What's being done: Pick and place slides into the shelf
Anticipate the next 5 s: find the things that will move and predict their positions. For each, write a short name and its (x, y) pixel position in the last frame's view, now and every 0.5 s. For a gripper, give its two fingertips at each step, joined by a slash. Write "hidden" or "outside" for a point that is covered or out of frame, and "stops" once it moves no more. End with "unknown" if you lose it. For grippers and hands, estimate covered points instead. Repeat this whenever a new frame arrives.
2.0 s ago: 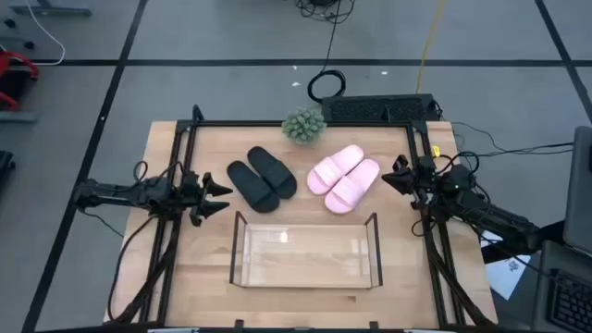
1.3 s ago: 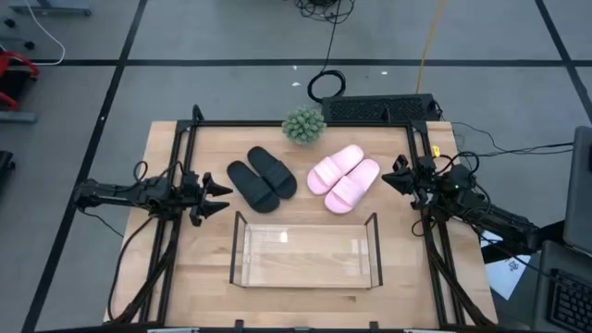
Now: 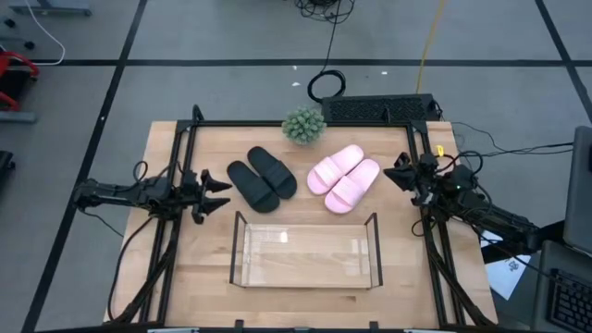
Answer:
robot's left gripper: (233, 187)/(232, 200) (227, 175)/(225, 186) (208, 152)/(203, 162) (197, 143)/(196, 154) (225, 171)/(232, 182) (243, 172)/(251, 177) (246, 176)/(253, 178) (247, 178)/(255, 181) (250, 181)/(257, 184) (253, 186)/(260, 189) (257, 188)/(258, 188)
robot's right gripper: (382, 174)/(381, 173) (398, 162)/(398, 162) (421, 153)/(421, 153) (372, 142)/(372, 142) (338, 140)/(338, 140) (353, 144)/(353, 144) (361, 149)/(361, 148) stops

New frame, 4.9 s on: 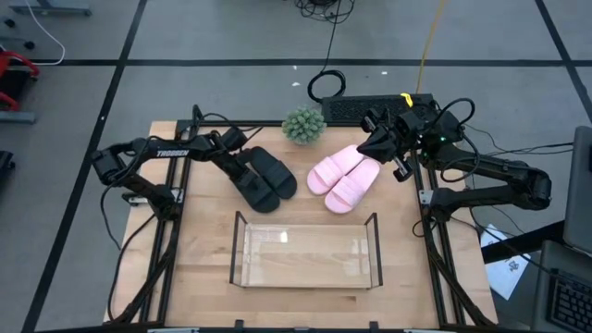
black slide sandal: (253, 187) (254, 184) (253, 183) (260, 209) (265, 237) (264, 250) stops
robot's left gripper: (256, 188)/(258, 189) (257, 188)/(257, 188) (257, 168)/(257, 168) (264, 192)/(264, 192) (265, 241)/(265, 241) (264, 254)/(264, 254) (265, 255)/(265, 255) (260, 259)/(260, 259) stops

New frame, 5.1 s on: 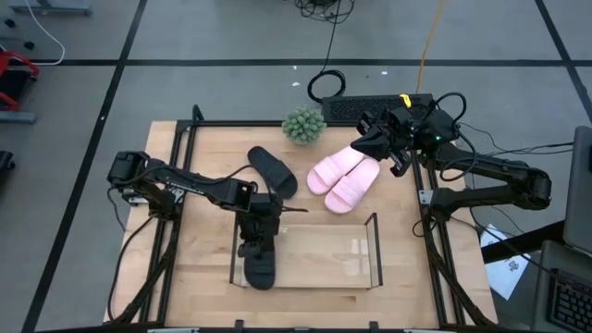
robot's left gripper: (260, 259)/(260, 260) (256, 257)/(256, 259) (257, 256)/(257, 257) (257, 256)/(257, 260) (257, 258)/(257, 263) (258, 257)/(257, 262) (258, 257)/(258, 262) (260, 253)/(260, 259) (261, 250)/(261, 255) (267, 223)/(268, 227) (274, 167)/(277, 170)
robot's right gripper: (354, 144)/(354, 144) (354, 144)/(354, 144) (354, 144)/(354, 144) (354, 144)/(354, 144) (354, 144)/(354, 144) (355, 152)/(354, 152) (355, 156)/(355, 156) stops

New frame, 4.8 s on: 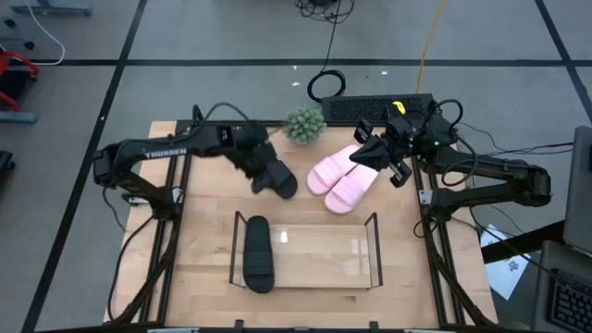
robot's left gripper: (275, 182)/(277, 186) (275, 173)/(278, 175) (271, 163)/(275, 165) (269, 161)/(273, 163) (272, 170)/(276, 172) (271, 165)/(275, 167) (269, 164)/(273, 166) (273, 174)/(277, 176) (275, 175)/(279, 176) (276, 177)/(280, 178) (278, 181)/(281, 183)

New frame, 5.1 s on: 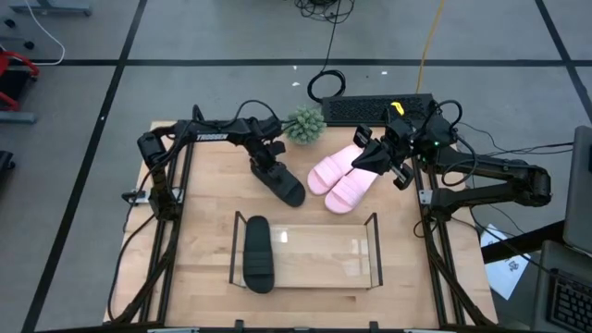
black slide sandal: (278, 182) (278, 183) (276, 173) (276, 183) (279, 221) (288, 240) (290, 249) (293, 256) (294, 261) stops
robot's left gripper: (278, 181)/(281, 183) (286, 187)/(286, 188) (281, 179)/(281, 179) (275, 180)/(275, 180) (271, 233)/(271, 233) (282, 241)/(282, 241) (286, 260)/(286, 260) (289, 268)/(289, 268) stops
robot's right gripper: (355, 164)/(355, 163) (355, 164)/(355, 163) (355, 163)/(355, 163) (355, 160)/(354, 159) (352, 137)/(352, 136) (352, 128)/(352, 128) (359, 130)/(359, 130) stops

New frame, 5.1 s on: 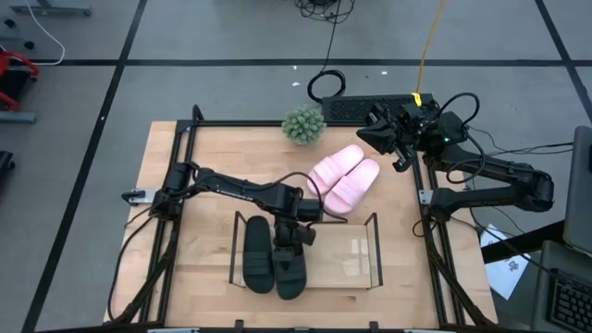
robot's left gripper: (286, 271)/(286, 271) (284, 272)/(284, 272) (283, 268)/(283, 269) (277, 268)/(277, 268) (278, 266)/(278, 266) (279, 263)/(279, 265) (281, 258)/(281, 262) (277, 262)/(277, 265) (276, 262)/(277, 266) (277, 260)/(278, 264) (280, 254)/(281, 258)

